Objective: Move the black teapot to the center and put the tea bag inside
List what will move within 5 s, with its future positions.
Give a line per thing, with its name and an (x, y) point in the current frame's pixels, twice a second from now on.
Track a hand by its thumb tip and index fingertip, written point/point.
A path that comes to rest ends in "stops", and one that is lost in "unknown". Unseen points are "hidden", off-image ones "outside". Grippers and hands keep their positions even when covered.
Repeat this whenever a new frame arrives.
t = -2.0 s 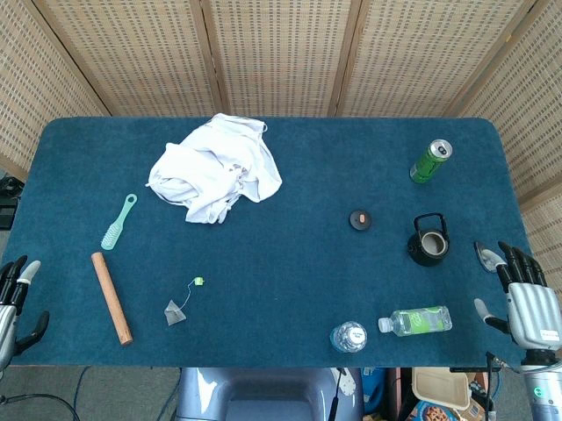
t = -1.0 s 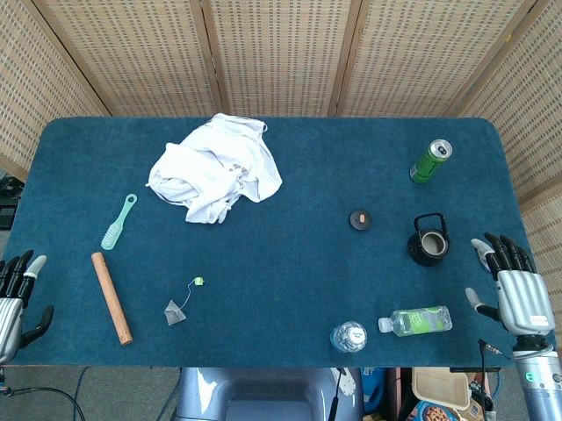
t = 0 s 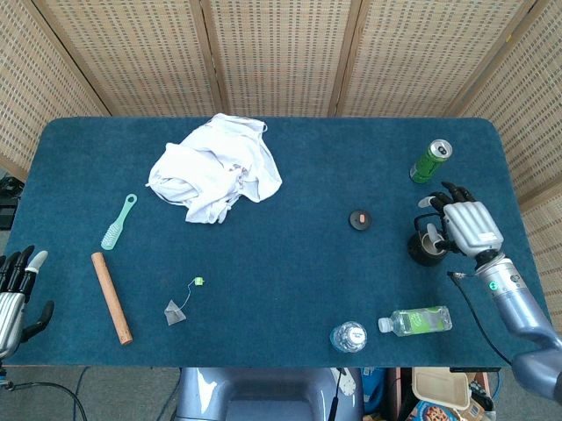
right robot hand: (430, 226)/(421, 204) (417, 219)/(413, 204) (416, 220)/(414, 207) (421, 222)/(421, 210) (423, 223)/(423, 212) (423, 226)/(424, 216) (424, 226)/(426, 217) (429, 228)/(431, 218) (439, 232)/(442, 221) (441, 245)/(442, 233) (439, 251)/(437, 238)

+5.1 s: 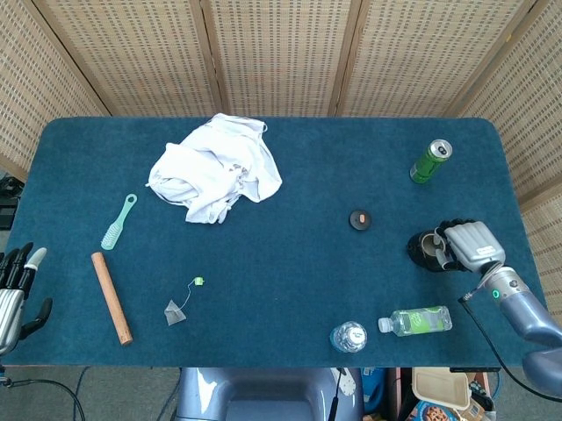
black teapot: (431, 250) (429, 250) (429, 250) (429, 250) (429, 250) (429, 250) (426, 253) (413, 262) (391, 256) (352, 261) (321, 275)
right robot hand: (438, 252)/(436, 239) (442, 259)/(442, 246) (439, 267)/(440, 254) (438, 271)/(440, 258) (437, 274)/(440, 261) (434, 276)/(438, 263) (429, 269)/(434, 262) (420, 258)/(427, 260) (398, 252)/(406, 255) (358, 259)/(366, 258) (328, 269)/(337, 266)

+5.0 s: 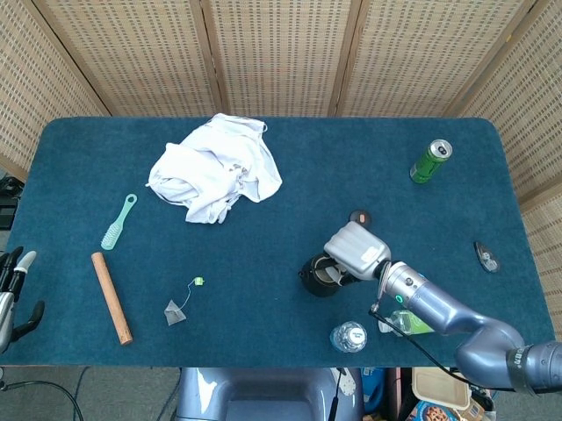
black teapot: (321, 275) (310, 277) (307, 269) (302, 270) stops
left robot hand: (41, 302)/(34, 253) (38, 304)/(30, 255) (37, 306)/(29, 256) (34, 307)/(26, 258) (34, 308)/(26, 260) (34, 308)/(26, 260) (36, 306)/(27, 258) (35, 304)/(27, 256) (41, 296)/(35, 247) (61, 288)/(65, 239) (96, 284)/(112, 241)
right robot hand: (328, 269)/(337, 266) (314, 269)/(322, 265) (309, 265)/(316, 261) (303, 268)/(309, 262) (299, 273)/(302, 261) (295, 281)/(294, 249) (291, 283)/(281, 239) (292, 273)/(283, 225) (350, 246)/(326, 196) (400, 249)/(391, 197) (426, 266)/(422, 215)

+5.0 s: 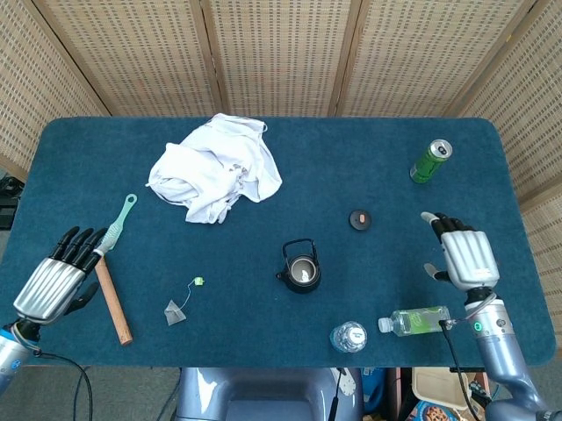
left robot hand: (96, 284)/(112, 241) (135, 286)/(164, 249) (167, 288)/(195, 258) (179, 288)/(200, 263) (184, 289)/(199, 268) (187, 289)/(199, 270) (189, 289)/(199, 270) (193, 286)/(202, 272) (195, 287)/(203, 274) (198, 286)/(205, 274) (199, 284)/(205, 275)
right robot hand: (426, 266)/(422, 215) (436, 276)/(435, 225) (438, 281)/(437, 231) (437, 284)/(436, 234) (438, 285)/(437, 236) (440, 286)/(440, 237) (442, 287)/(441, 238) (445, 290)/(445, 240) (446, 291)/(447, 241) (448, 292)/(449, 243) (450, 294)/(450, 245)

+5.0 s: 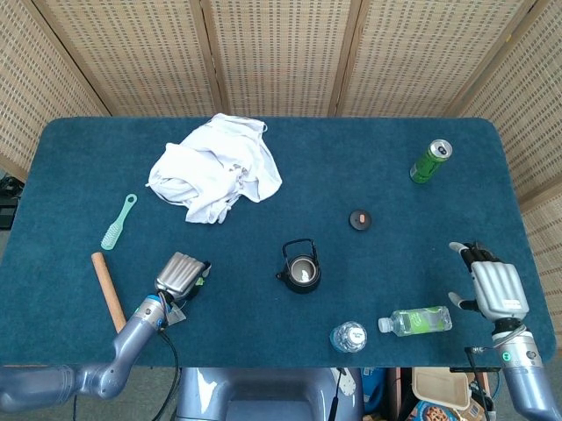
tea bag with green tag: (178, 309) (178, 309) (178, 309) (178, 309) (184, 306) (218, 290) (248, 274) (257, 277) (296, 275) (303, 274) (301, 275)
left robot hand: (199, 284)/(205, 275) (200, 281)/(205, 275) (200, 281)/(204, 277) (197, 280)/(201, 276) (201, 274)/(205, 270) (218, 270)/(222, 266) (239, 265)/(243, 262) (266, 258)/(270, 256) (293, 258)/(299, 255) (305, 260)/(310, 258) (303, 259)/(308, 257)

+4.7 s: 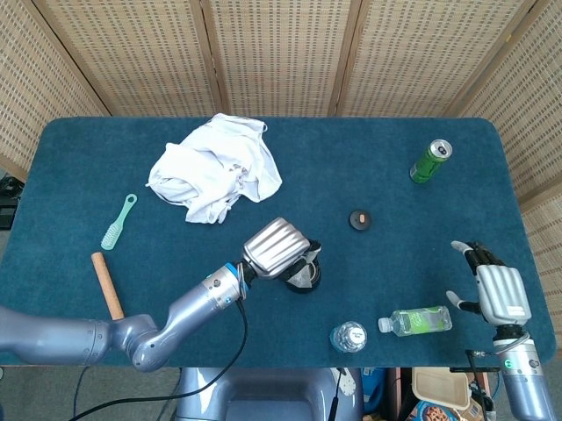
left robot hand: (306, 261)/(310, 259) (302, 258)/(306, 255) (291, 253)/(295, 250) (283, 270)/(288, 266) (279, 283)/(284, 280) (275, 288)/(282, 282) (275, 287)/(283, 279) (283, 285)/(292, 278) (289, 283)/(297, 276) (293, 282)/(302, 275) (294, 284)/(303, 276)
right robot hand: (448, 293)/(453, 244) (450, 295)/(455, 246) (449, 296)/(453, 247) (448, 297)/(453, 249) (449, 298)/(454, 250) (449, 298)/(453, 249) (449, 298)/(454, 250) (451, 299)/(456, 250) (454, 300)/(459, 251) (458, 301)/(463, 252) (461, 301)/(467, 252)

